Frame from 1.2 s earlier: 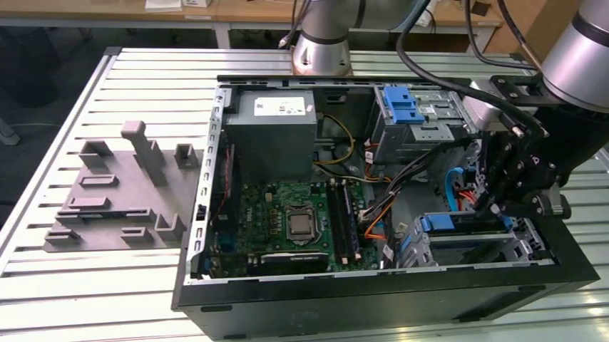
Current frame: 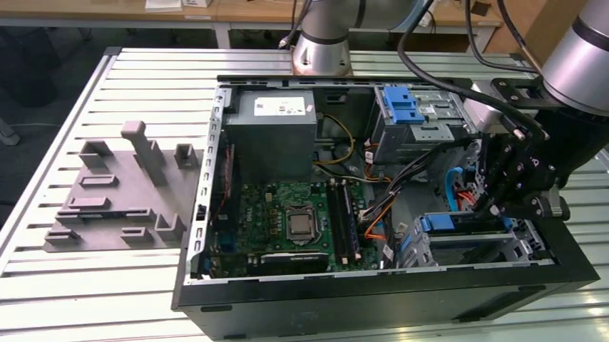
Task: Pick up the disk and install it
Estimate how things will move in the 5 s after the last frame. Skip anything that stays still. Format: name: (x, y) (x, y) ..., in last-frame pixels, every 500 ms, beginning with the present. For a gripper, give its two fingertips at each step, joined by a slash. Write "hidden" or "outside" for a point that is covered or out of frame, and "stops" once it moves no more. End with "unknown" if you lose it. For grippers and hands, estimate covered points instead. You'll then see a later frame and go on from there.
black robot gripper: (472, 212)/(478, 216) (473, 211)/(479, 215) (475, 210)/(480, 214) (476, 209)/(482, 212) (478, 208)/(483, 212) (478, 207)/(484, 211) (478, 207)/(484, 211) (477, 206)/(482, 210) (477, 204)/(483, 209) stops

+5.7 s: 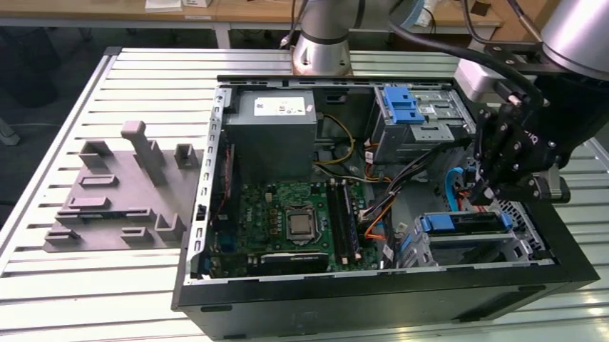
black robot gripper: (468, 199)/(474, 204) (468, 196)/(473, 201) (470, 189)/(476, 194) (468, 182)/(474, 187) (465, 176)/(471, 181) (463, 174)/(469, 178) (461, 171)/(467, 176) (460, 168)/(465, 173) (459, 170)/(464, 174) stops

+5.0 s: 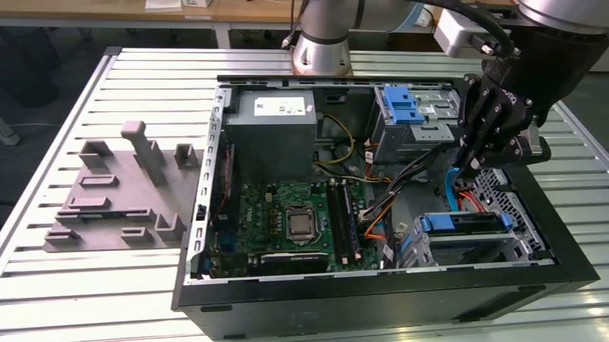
black robot gripper: (457, 173)/(462, 178) (456, 175)/(462, 180) (456, 176)/(462, 182) (455, 178)/(462, 184) (455, 180)/(462, 185) (454, 180)/(462, 187) (454, 181)/(461, 187) (454, 180)/(459, 185) (449, 174)/(454, 178) (451, 183)/(456, 187) (453, 188)/(457, 192)

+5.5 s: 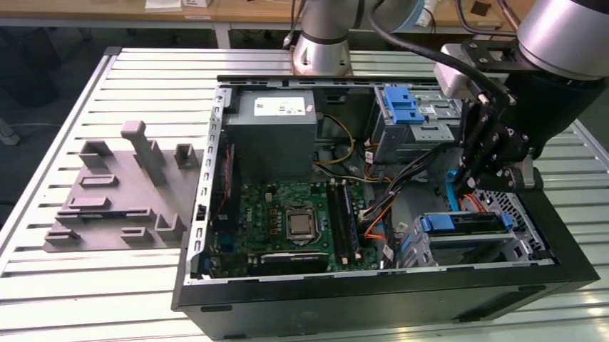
black robot gripper: (454, 190)/(459, 195) (455, 195)/(460, 200) (456, 201)/(461, 206) (456, 205)/(461, 210) (456, 209)/(461, 214) (456, 212)/(461, 217) stops

